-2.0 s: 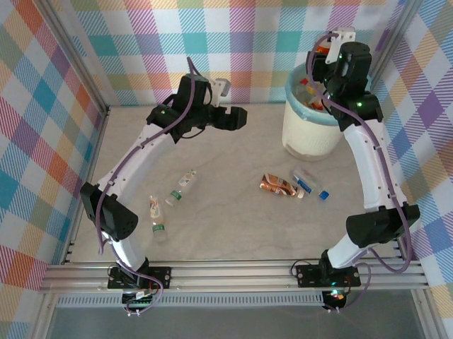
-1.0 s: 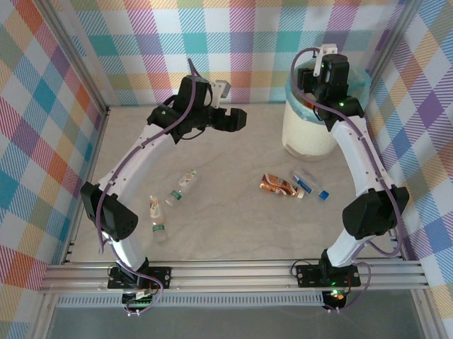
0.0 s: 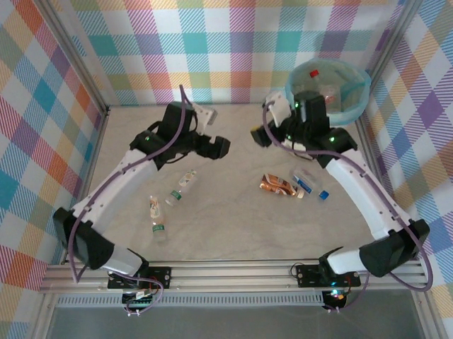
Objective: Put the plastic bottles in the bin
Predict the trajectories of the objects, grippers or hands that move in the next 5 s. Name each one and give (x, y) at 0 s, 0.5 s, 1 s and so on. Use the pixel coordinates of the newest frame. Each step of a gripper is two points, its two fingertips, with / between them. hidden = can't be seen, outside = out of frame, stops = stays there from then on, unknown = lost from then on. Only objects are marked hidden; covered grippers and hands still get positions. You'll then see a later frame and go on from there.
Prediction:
brown coffee bottle: (280, 186) (280, 186) (280, 186) (280, 183) (276, 167) (295, 115) (330, 63) (338, 64) (316, 70) (314, 78) (319, 88)
robot's left gripper: (204, 135)/(227, 144) (202, 164)/(217, 187) (206, 172)/(216, 196) (205, 171)/(215, 195) (204, 166)/(215, 189) (217, 98)/(237, 115) (228, 91)/(248, 103) (228, 93)/(248, 105) (227, 102)/(247, 113) (224, 106)/(245, 118) (222, 108)/(243, 120)
robot's right gripper: (254, 129)/(271, 114) (263, 188)/(274, 169) (263, 191)/(273, 174) (262, 187)/(269, 174) (259, 176)/(266, 164) (273, 104)/(286, 93) (316, 56)/(336, 50) (327, 56)/(347, 51) (305, 58)/(323, 55) (292, 69)/(313, 65) (300, 77)/(320, 75)

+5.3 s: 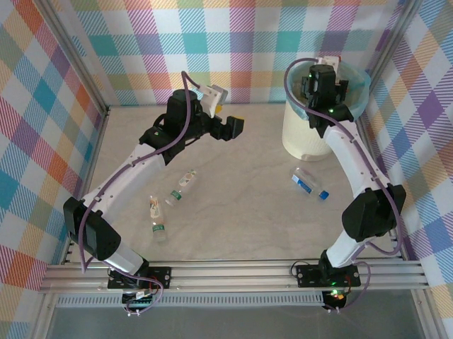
brown coffee bottle: (322, 94) (321, 101) (320, 103) (320, 103) (320, 103) (320, 103) (320, 103) (320, 103) hidden hidden hidden
clear bottle with blue cap: (309, 183) (309, 183) (309, 183) (308, 183) (307, 183) (305, 167) (302, 148) (308, 110) (316, 84) (322, 91) (331, 100)
robot's left gripper: (222, 109)/(243, 120) (221, 110)/(242, 121) (213, 117)/(234, 130) (231, 139)/(242, 163) (246, 156)/(251, 182) (242, 150)/(252, 174) (238, 144)/(251, 166) (235, 100)/(254, 121) (236, 94)/(257, 109) (234, 95)/(255, 110) (229, 96)/(251, 108)
robot's right gripper: (313, 81)/(337, 83) (309, 86)/(333, 90) (288, 115)/(313, 110) (289, 180)/(310, 166) (293, 187)/(313, 175) (294, 192)/(308, 184) (287, 173)/(299, 167) (303, 94)/(319, 90) (309, 76)/(327, 71) (309, 72)/(335, 63) (290, 77)/(315, 67)

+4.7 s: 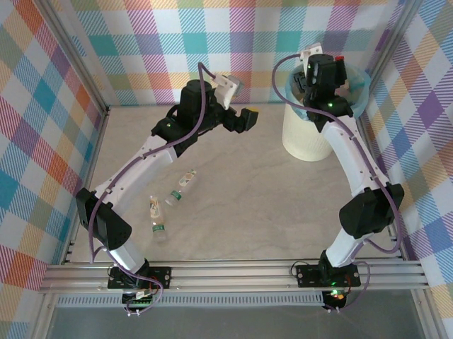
clear bottle with blue cap: (326, 95) (334, 103) stops
robot's left gripper: (234, 96)/(255, 110) (220, 99)/(242, 109) (164, 122)/(190, 123) (127, 161)/(154, 152) (117, 171)/(144, 159) (117, 171)/(144, 159) (118, 170)/(145, 158) (119, 155)/(145, 144) (160, 111)/(184, 106) (207, 102)/(230, 109) (204, 104)/(229, 113)
robot's right gripper: (307, 72)/(334, 64) (272, 78)/(296, 67) (206, 130)/(217, 107) (177, 190)/(175, 167) (170, 209)/(163, 189) (177, 209)/(169, 192) (176, 206)/(171, 196) (172, 182)/(170, 171) (219, 89)/(225, 78) (263, 32)/(274, 23) (276, 57)/(287, 49)

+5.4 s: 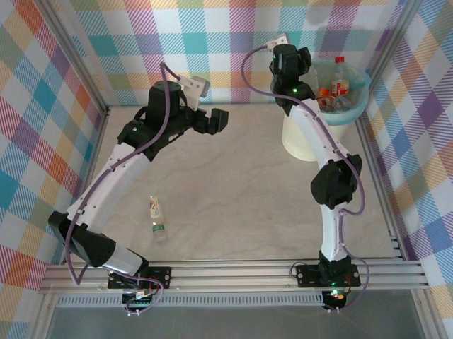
clear bottle with green band and white label: (300, 75) (307, 80) (314, 85) (320, 87) stops
robot's left gripper: (199, 102)/(225, 112) (197, 106)/(222, 115) (193, 107)/(219, 113) (194, 110)/(219, 116) (194, 110)/(219, 116) (193, 111)/(219, 117) (184, 112)/(211, 116) (133, 140)/(162, 134) (102, 183)/(131, 171) (77, 189)/(109, 174) (81, 191)/(113, 176)
robot's right gripper: (287, 59)/(303, 52) (293, 62)/(314, 56) (297, 80)/(320, 82) (304, 80)/(327, 86) (307, 82)/(322, 87) (318, 80)/(335, 89) (310, 78)/(328, 89) (229, 85)/(252, 85) (148, 192)/(170, 181) (143, 202)/(165, 192) (145, 210)/(164, 201)

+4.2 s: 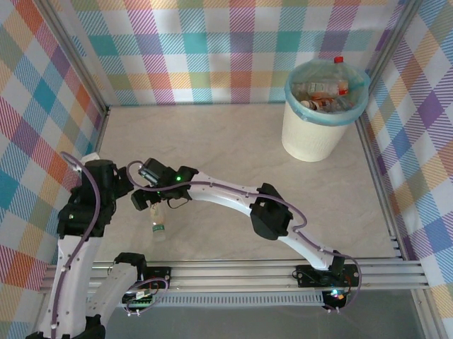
clear bottle with green band and peach label: (157, 218) (160, 218) (166, 211) (188, 176) (211, 141) (259, 94) (294, 85) (302, 84) (304, 85) (308, 88) (309, 88)
robot's left gripper: (88, 187)/(119, 174) (78, 190)/(110, 175) (82, 191)/(113, 176) (87, 187)/(119, 173) (111, 161)/(138, 151) (172, 117)/(198, 115) (214, 105)/(239, 108) (213, 110)/(238, 114) (213, 111)/(238, 115) (212, 118)/(237, 122) (194, 114)/(223, 119)
robot's right gripper: (140, 200)/(162, 188) (142, 207)/(164, 196) (148, 209)/(162, 202) (152, 200)/(165, 193) (183, 136)/(197, 130) (248, 76)/(265, 70) (298, 58)/(318, 53) (295, 68)/(321, 60) (292, 79)/(311, 77) (305, 84)/(322, 86) (301, 82)/(322, 87)

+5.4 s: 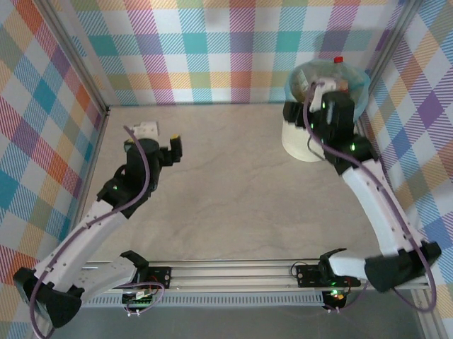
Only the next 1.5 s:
robot's left gripper: (141, 139)/(172, 137) (125, 176)/(151, 170) (141, 172)/(165, 170) (146, 170)/(170, 168)
robot's right gripper: (291, 102)/(312, 103) (298, 180)/(320, 175) (297, 177)/(314, 174) (299, 157)/(323, 156)

